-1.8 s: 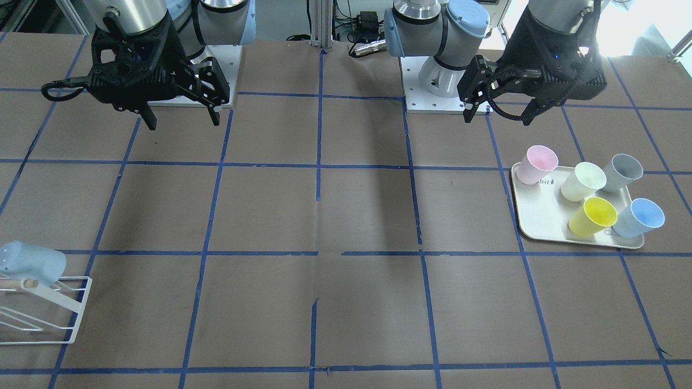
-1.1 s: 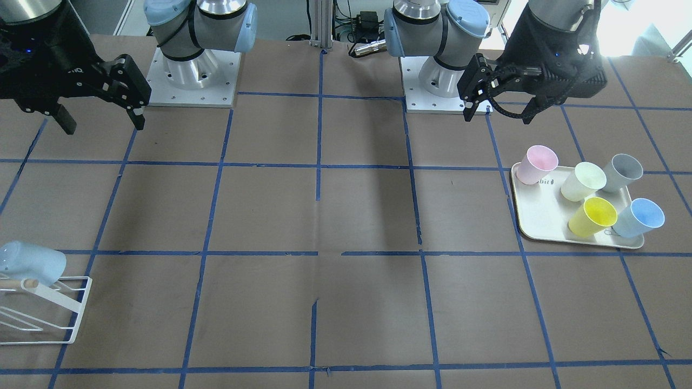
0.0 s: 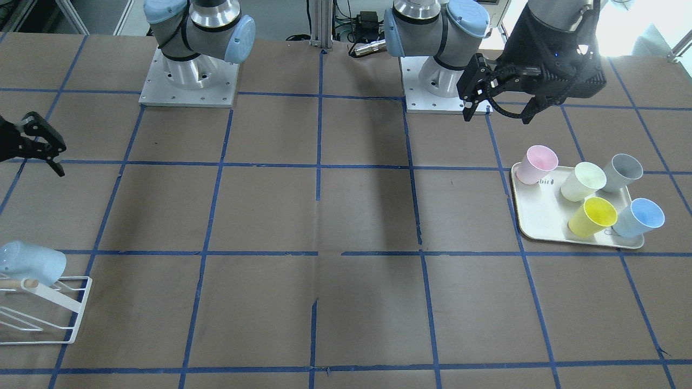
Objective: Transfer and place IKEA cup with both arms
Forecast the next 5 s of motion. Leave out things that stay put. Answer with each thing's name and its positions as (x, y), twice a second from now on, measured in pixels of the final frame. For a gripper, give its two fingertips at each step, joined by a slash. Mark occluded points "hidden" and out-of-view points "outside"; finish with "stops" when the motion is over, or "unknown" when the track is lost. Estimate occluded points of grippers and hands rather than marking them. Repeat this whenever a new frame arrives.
light blue cup: (31, 263) (31, 263) (31, 263) (31, 263) (32, 263) (32, 263) (29, 257) (22, 244) (15, 231) (68, 180) (124, 132)
robot's left gripper: (520, 121)/(468, 119) (520, 122)/(467, 119) (519, 122)/(467, 120) (520, 123)/(467, 120) (519, 123)/(467, 121) (519, 123)/(467, 121) (519, 123)/(467, 121) (519, 123)/(467, 121) (518, 123)/(465, 121) (510, 123)/(460, 119) (485, 121)/(450, 111)
robot's right gripper: (52, 182)/outside (37, 217)/outside (35, 232)/outside (38, 244)/outside (42, 248)/outside (43, 250)/outside (38, 254)/(1, 273) (25, 249)/outside (14, 216)/outside (46, 169)/(8, 191) (126, 115)/(104, 141)

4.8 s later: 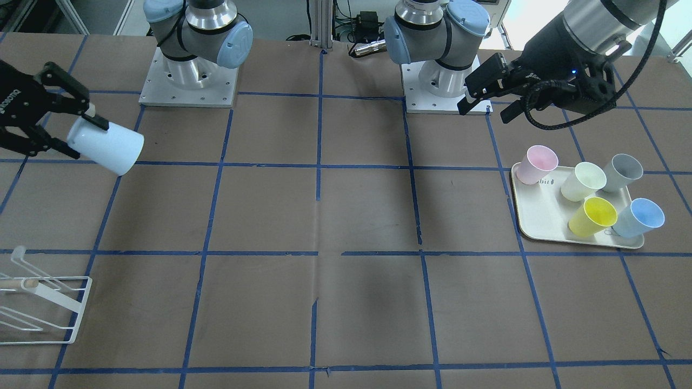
light blue cup: (106, 145) (165, 102) (201, 80) (234, 77) (258, 75) (267, 74) (270, 73) (271, 72) (271, 69) (271, 65) (272, 63)
robot's left gripper: (499, 120)/(459, 112) (430, 128)/(410, 115) (358, 123)/(352, 111) (304, 94)/(300, 79) (293, 92)/(292, 76) (287, 91)/(286, 73) (280, 86)/(280, 67) (278, 85)/(278, 68) (274, 78)/(273, 72) stops
robot's right gripper: (102, 132)/(74, 157) (158, 89)/(145, 115) (187, 67)/(186, 92) (221, 70)/(224, 94) (244, 67)/(246, 91) (256, 66)/(256, 89) (260, 65)/(259, 87) (260, 65)/(260, 87) (260, 65)/(260, 87) (259, 63)/(258, 88) (244, 76)/(245, 106)

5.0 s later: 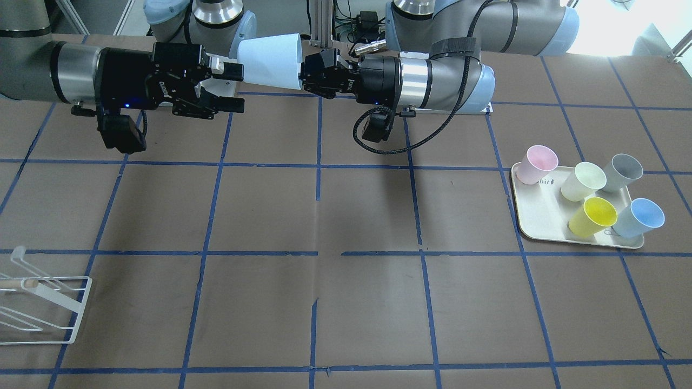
light blue cup: (270, 62) (332, 102) (394, 143) (461, 172) (517, 189) (548, 206) (547, 210) (545, 213) stops
robot's left gripper: (276, 75)/(275, 74) (325, 112)/(325, 111) (393, 154)/(392, 154) (473, 175)/(472, 174) (537, 199)/(536, 198) (567, 213)/(565, 212) (565, 216)/(563, 216) (562, 219)/(561, 219) (561, 220)/(556, 218) (571, 221)/(551, 216) (578, 214)/(549, 209)
robot's right gripper: (245, 75)/(246, 104) (223, 135)/(226, 157) (224, 139)/(217, 160) (210, 155)/(182, 167) (182, 144)/(138, 149) (189, 103)/(137, 102) (187, 76)/(133, 73) (180, 111)/(125, 107) (166, 142)/(105, 139) (178, 149)/(118, 147) (188, 140)/(129, 140)

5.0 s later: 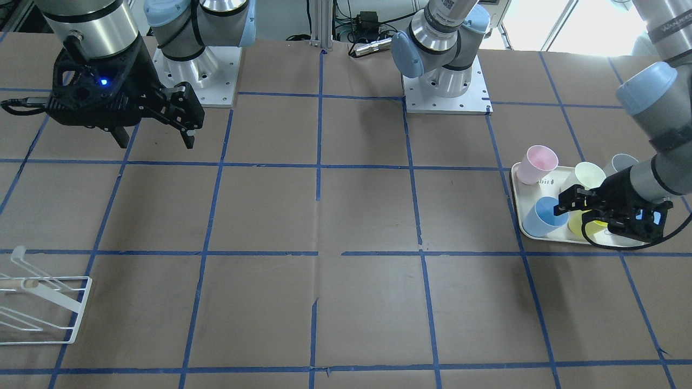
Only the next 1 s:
robot's left gripper: (579, 215)/(550, 209) (518, 178)/(475, 176) (484, 132)/(431, 131)
robot's right gripper: (188, 141)/(129, 140) (188, 128)/(128, 127) (188, 127)/(128, 126)

